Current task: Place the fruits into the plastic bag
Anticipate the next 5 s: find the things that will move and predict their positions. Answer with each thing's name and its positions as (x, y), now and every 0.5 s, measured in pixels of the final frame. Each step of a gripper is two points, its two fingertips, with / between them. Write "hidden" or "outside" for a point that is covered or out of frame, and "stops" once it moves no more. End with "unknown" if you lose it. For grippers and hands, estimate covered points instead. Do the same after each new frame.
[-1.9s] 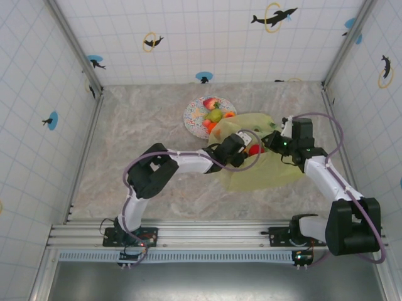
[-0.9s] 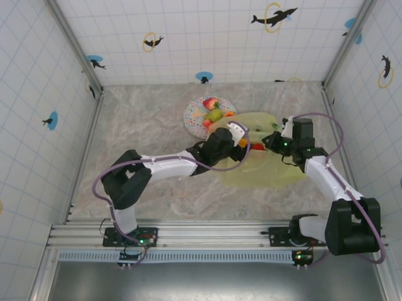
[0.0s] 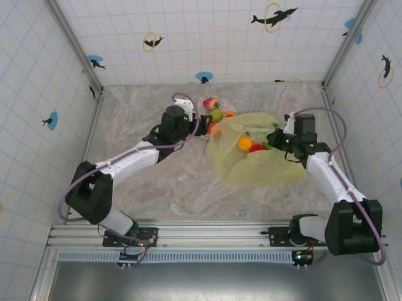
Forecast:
small pink peach: (207, 123) (207, 123) (207, 123) (206, 123) (206, 122) (200, 118) (193, 114) hidden hidden hidden hidden
robot's left gripper: (197, 115)/(212, 118) (194, 118)/(208, 117) (201, 112)/(210, 112) (205, 113)/(211, 112) (208, 113)/(209, 113) (199, 103)/(199, 103) (213, 118)/(213, 118) (236, 145)/(236, 145) (243, 145)/(243, 145) (253, 154)/(253, 154) (253, 159)/(255, 159)

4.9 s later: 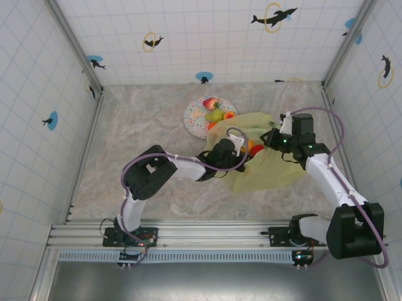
yellow-green plastic bag: (256, 152) (256, 152) (257, 153) (256, 153) (257, 153) (260, 153) (264, 152) (260, 145) (267, 144) (259, 146) (257, 146)
yellow-orange fruit: (247, 145) (246, 146) (245, 146) (245, 146) (247, 146) (249, 147) (252, 148) (253, 156) (257, 153) (255, 151) (254, 150)
red apple: (257, 150) (258, 151) (258, 151) (258, 151) (258, 155) (259, 162) (259, 169) (263, 168) (271, 166) stops
robot's left gripper: (253, 159)/(254, 160) (251, 153)/(257, 156) (242, 145)/(252, 151) (203, 155)/(218, 163) (201, 154)/(218, 163) (216, 152)/(216, 152) (229, 133)/(229, 133) (228, 126)/(228, 126) (234, 129)/(234, 129) (210, 133)/(221, 134) (181, 138)/(197, 137)
robot's right gripper: (260, 136)/(261, 136) (261, 137)/(261, 137) (261, 138)/(261, 139) (260, 139)/(261, 139) (260, 140)/(261, 140) (262, 142)/(263, 142) (269, 139)/(269, 139) (279, 126)/(279, 126) (291, 122)/(291, 122) (276, 141)/(276, 141) (277, 136)/(277, 136)

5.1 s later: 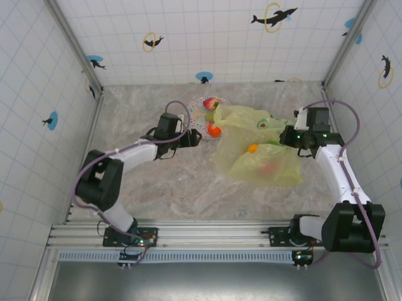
orange tangerine: (214, 130) (214, 130) (215, 130) (221, 131) (228, 131) (236, 132) (244, 144) (252, 150) (253, 163) stops
robot's left gripper: (185, 138)/(201, 136) (201, 129)/(216, 128) (209, 127)/(222, 126) (212, 128)/(220, 127) (193, 119)/(202, 118) (231, 125)/(240, 131) (239, 138)/(248, 144) (255, 142)/(263, 149) (249, 140)/(261, 149) (242, 135)/(252, 143) (223, 121)/(232, 128)

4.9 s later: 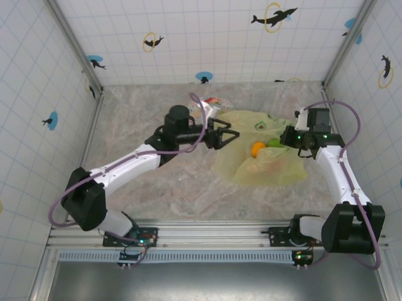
green pear: (215, 116) (215, 116) (215, 116) (215, 116) (216, 116) (216, 115) (216, 115) (210, 111) (209, 105) (245, 144) (245, 147)
robot's left gripper: (231, 127)/(239, 135) (188, 109)/(200, 105) (199, 113)/(213, 115) (209, 109)/(221, 117) (211, 110)/(221, 119) (211, 113)/(221, 123) (212, 113)/(220, 121) (200, 114)/(210, 121) (210, 103)/(220, 113) (240, 143)/(247, 154) (238, 140)/(246, 150)

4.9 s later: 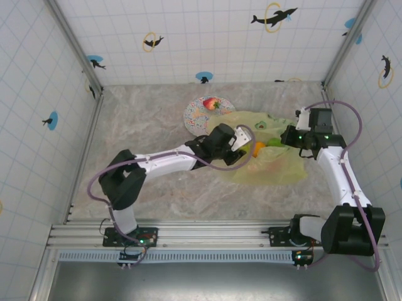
robot's left gripper: (237, 143)/(244, 153) (246, 134)/(255, 144) (249, 134)/(259, 146) (247, 129)/(257, 141) (246, 127)/(253, 138) (202, 99)/(215, 102) (197, 104)/(212, 106) (202, 98)/(216, 106) (203, 102)/(216, 111) (205, 100)/(216, 109) (208, 100)/(216, 106)

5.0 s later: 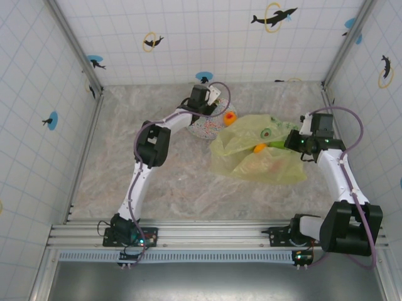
red strawberry: (212, 102) (216, 107) (219, 112) (224, 120) (233, 132) (241, 143) stops
robot's left gripper: (208, 100)/(216, 106) (204, 103)/(212, 109) (200, 99)/(210, 104) (229, 136)/(236, 146) (222, 151)/(230, 159) (235, 139)/(244, 146) (238, 139)/(247, 145) (239, 137)/(249, 145) (239, 133)/(252, 143) (240, 133)/(251, 144) (220, 116)/(233, 124)
robot's right gripper: (286, 140)/(286, 140) (286, 140)/(286, 140) (284, 138)/(284, 138) (272, 137)/(272, 137) (262, 136)/(263, 136) (263, 136)/(263, 136) (263, 136)/(264, 136) (264, 137)/(264, 137) (267, 136)/(267, 136) (274, 135)/(274, 135) (291, 136)/(291, 136)

